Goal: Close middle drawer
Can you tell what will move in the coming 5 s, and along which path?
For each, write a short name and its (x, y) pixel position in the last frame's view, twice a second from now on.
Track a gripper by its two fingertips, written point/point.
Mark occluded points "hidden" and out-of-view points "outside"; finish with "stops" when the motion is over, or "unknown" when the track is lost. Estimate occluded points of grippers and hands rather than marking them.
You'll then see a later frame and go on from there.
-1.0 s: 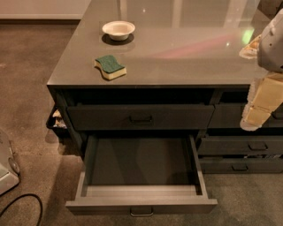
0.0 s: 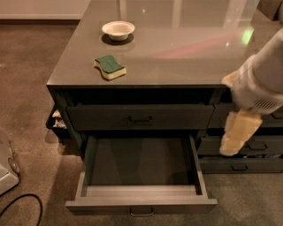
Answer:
dark gray drawer with handle: (141, 175) (141, 175) (141, 175) (141, 175) (141, 175) (141, 174) (141, 171) (141, 168) (141, 165) (141, 161) (141, 155)
robot gripper: (227, 152)/(224, 81) (207, 183)/(207, 123) (189, 204)/(189, 161) (179, 207)/(180, 189) (175, 210)/(175, 201) (170, 211)/(171, 204) (166, 208)/(167, 201) (161, 204)/(162, 197) (154, 198)/(156, 192) (152, 201)/(155, 184) (157, 198)/(162, 174)

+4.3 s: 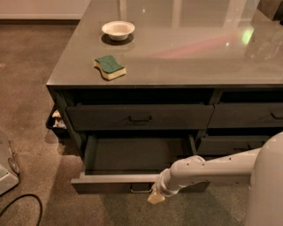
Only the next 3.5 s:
dark gray drawer with handle: (141, 162) (141, 157) (141, 151) (141, 147) (141, 146) (141, 146) (141, 144) (141, 143)
robot gripper: (151, 202)/(153, 188) (155, 199)/(160, 178) (159, 195)/(167, 167) (166, 189)/(172, 161) (173, 174)/(174, 166) (170, 171)/(174, 157) (166, 172)/(175, 150) (163, 173)/(176, 145)

